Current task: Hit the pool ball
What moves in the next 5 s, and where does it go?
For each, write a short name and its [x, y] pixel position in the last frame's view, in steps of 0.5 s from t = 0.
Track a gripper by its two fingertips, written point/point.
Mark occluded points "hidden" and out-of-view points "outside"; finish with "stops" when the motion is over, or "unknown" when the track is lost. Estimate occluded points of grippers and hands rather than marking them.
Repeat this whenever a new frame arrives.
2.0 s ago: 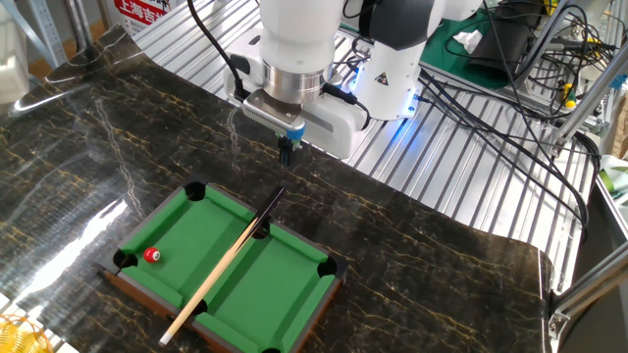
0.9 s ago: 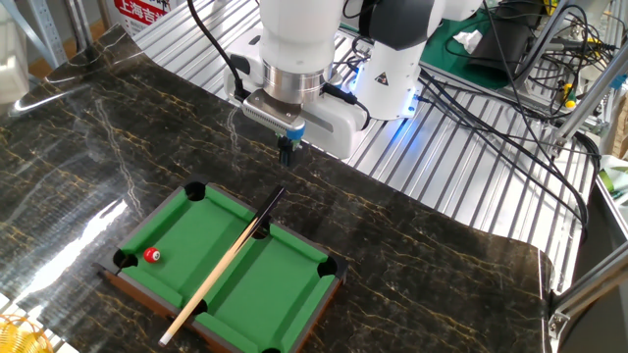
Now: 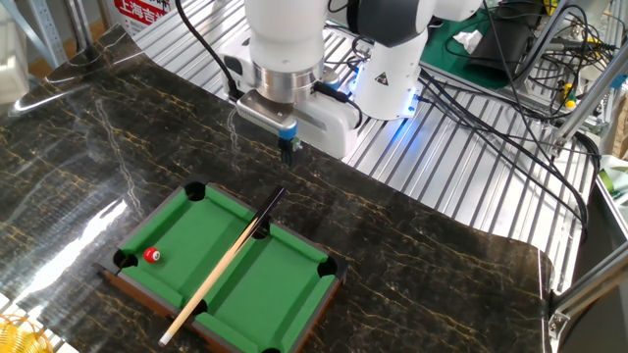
gripper: [290, 163]/[290, 163] [290, 163]/[290, 163] [288, 169]/[288, 169] [274, 179]/[274, 179] [267, 186]/[267, 186] [266, 192]/[266, 192] [267, 192]/[267, 192] [268, 195]/[268, 195] [273, 194]/[273, 194] stops

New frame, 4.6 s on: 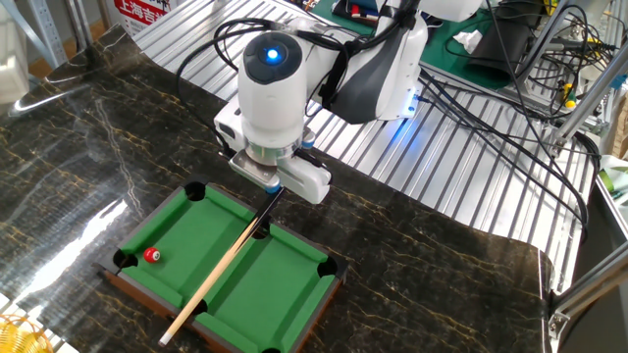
gripper: [274, 194]/[274, 194] [275, 195]/[275, 195] [276, 204]/[276, 204] [278, 197]/[278, 197] [277, 197]/[277, 197] [276, 196]/[276, 196] [276, 196]/[276, 196] [276, 196]/[276, 196] [265, 188]/[289, 205] [256, 190]/[291, 213] [257, 193]/[292, 215]

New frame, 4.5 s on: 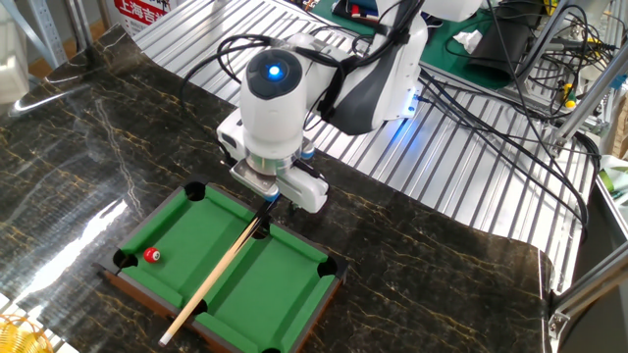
wooden pool cue with black handle: [223, 266] [222, 266] [222, 265] [221, 265] [220, 265] [220, 265] [213, 260] [209, 248] [216, 238] [228, 231] [240, 224]
gripper: [256, 190]/[291, 213] [257, 193]/[292, 215] [259, 193]/[293, 215] [259, 193]/[294, 215] [259, 193]/[294, 215] [259, 193]/[294, 215] [272, 201]/[277, 205] [267, 191]/[273, 195] [273, 178]/[279, 183] [291, 174]/[295, 179] [316, 176]/[320, 182]

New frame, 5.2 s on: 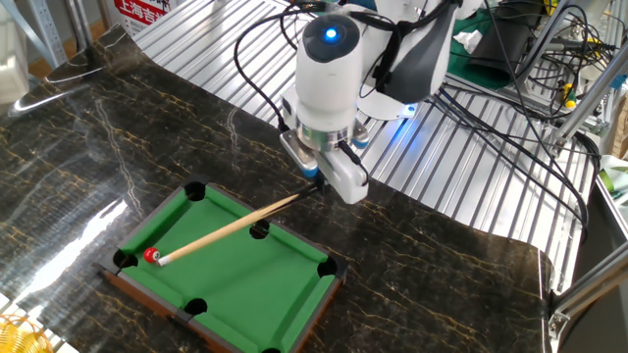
wooden pool cue with black handle: [245, 222] [248, 227] [251, 233] [253, 237] [254, 230] stops
gripper: [319, 184]/[323, 189] [328, 189]/[332, 194] [335, 200]/[339, 206] [339, 212]/[341, 218] [340, 214]/[342, 220] [343, 214]/[345, 220] [345, 216]/[347, 222] [341, 216]/[343, 223] [340, 213]/[341, 220] stops

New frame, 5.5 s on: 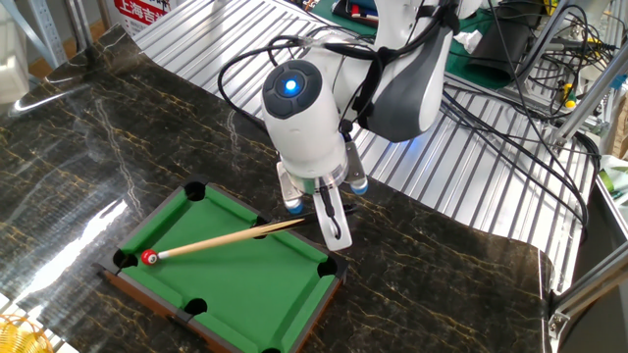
wooden pool cue with black handle: [256, 232] [252, 232] [243, 234] [234, 236] [244, 234] [252, 232] [256, 237] [255, 251] [244, 267] [234, 276] [232, 277]
red pool ball: [149, 257] [145, 259] [142, 261] hidden hidden [196, 307] [193, 306] hidden hidden [194, 307] hidden
gripper: [335, 212]/[336, 219] [334, 209]/[336, 216] [326, 212]/[328, 219] [316, 214]/[317, 221] [324, 212]/[326, 218] [333, 202]/[336, 208] [335, 196]/[339, 202] [330, 197]/[335, 203] [305, 202]/[311, 206] [282, 208]/[288, 212] [279, 210]/[286, 214]

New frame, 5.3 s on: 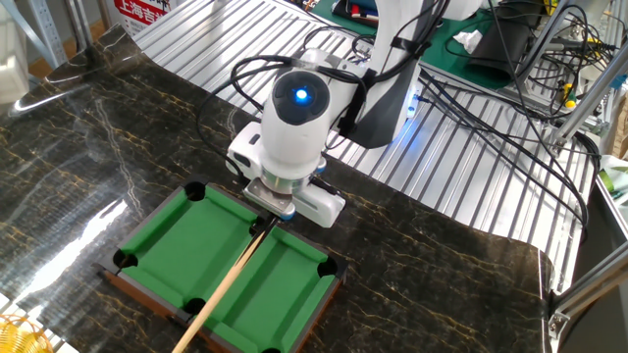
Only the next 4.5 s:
gripper: [276, 213]/[282, 216] [275, 213]/[281, 216] [275, 212]/[281, 216] [273, 212]/[279, 215] [274, 212]/[280, 216] [274, 212]/[280, 216] [274, 213]/[280, 216] [274, 213]/[280, 216] [274, 213]/[280, 216] [259, 203]/[297, 224]

